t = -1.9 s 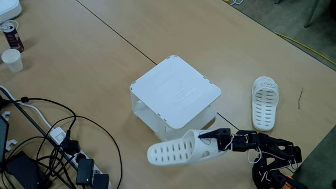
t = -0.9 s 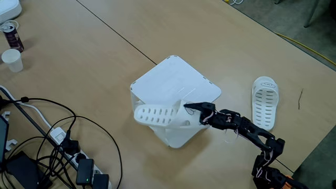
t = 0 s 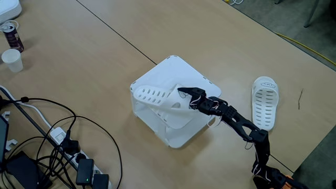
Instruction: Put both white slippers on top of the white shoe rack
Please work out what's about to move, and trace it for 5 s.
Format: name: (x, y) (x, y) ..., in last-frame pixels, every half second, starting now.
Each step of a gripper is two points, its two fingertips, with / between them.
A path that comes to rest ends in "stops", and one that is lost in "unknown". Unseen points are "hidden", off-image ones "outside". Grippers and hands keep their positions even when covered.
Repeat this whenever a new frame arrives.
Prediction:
white slipper: (168, 99) (166, 96) (164, 95) (160, 98) (159, 100) (159, 100) (159, 102) (158, 103) stops
gripper: (179, 89)/(179, 90) (178, 87)/(178, 87) (175, 86)/(175, 87) (170, 91)/(170, 97) (170, 93)/(170, 101) (179, 96)/(180, 104) (175, 104)/(176, 112) (171, 110)/(173, 118) (176, 102)/(177, 108) (174, 102)/(175, 107) (172, 103)/(173, 108)

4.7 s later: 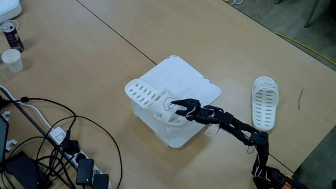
white slipper: (156, 103) (156, 103) (155, 103) (156, 102) (158, 99) (159, 97) (158, 100) (161, 96) (163, 93) stops
gripper: (173, 102)/(173, 107) (171, 104)/(172, 109) (170, 106)/(171, 111) (171, 106)/(171, 107) (174, 100)/(174, 101) (177, 95)/(177, 96) (175, 98)/(175, 99) (179, 90)/(178, 90) (181, 92)/(181, 92) (181, 94)/(181, 99) (176, 100)/(176, 106)

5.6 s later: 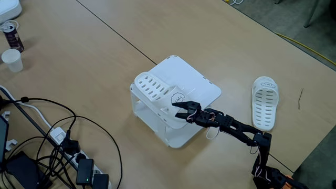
white slipper: (265, 103) (265, 103) (265, 103) (265, 103) (265, 103) (265, 103) (263, 103) (259, 101) (256, 99) stops
gripper: (173, 104)/(174, 110) (181, 101)/(181, 107) (204, 90)/(203, 95) (271, 85)/(268, 90) (284, 100)/(281, 106) (284, 109)/(280, 115) (285, 110)/(281, 116) (252, 104)/(250, 110) (246, 84)/(244, 88) (264, 72)/(262, 75) (267, 74)/(266, 77)

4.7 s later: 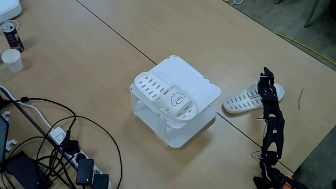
white slipper: (254, 98) (254, 98) (254, 110) (251, 123) (250, 128) (250, 129) stops
gripper: (267, 69)/(265, 72) (267, 76)/(265, 80) (268, 90)/(266, 93) (268, 104)/(266, 108) (282, 112)/(280, 115) (285, 119)/(282, 122) (275, 123)/(273, 127) (272, 123)/(270, 127) (280, 121)/(278, 124) (289, 125)/(286, 128) (274, 125)/(272, 128)

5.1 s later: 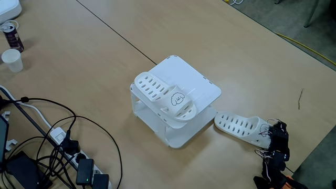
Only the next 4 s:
white slipper: (249, 131) (248, 123) (246, 120) (242, 118) (242, 118) (250, 115) (256, 125) stops
gripper: (274, 125)/(272, 128) (267, 109)/(265, 112) (259, 102)/(258, 106) (240, 106)/(239, 109) (240, 107)/(240, 108) (274, 98)/(274, 98) (282, 95)/(282, 95) (237, 109)/(237, 109) (224, 132)/(224, 132)

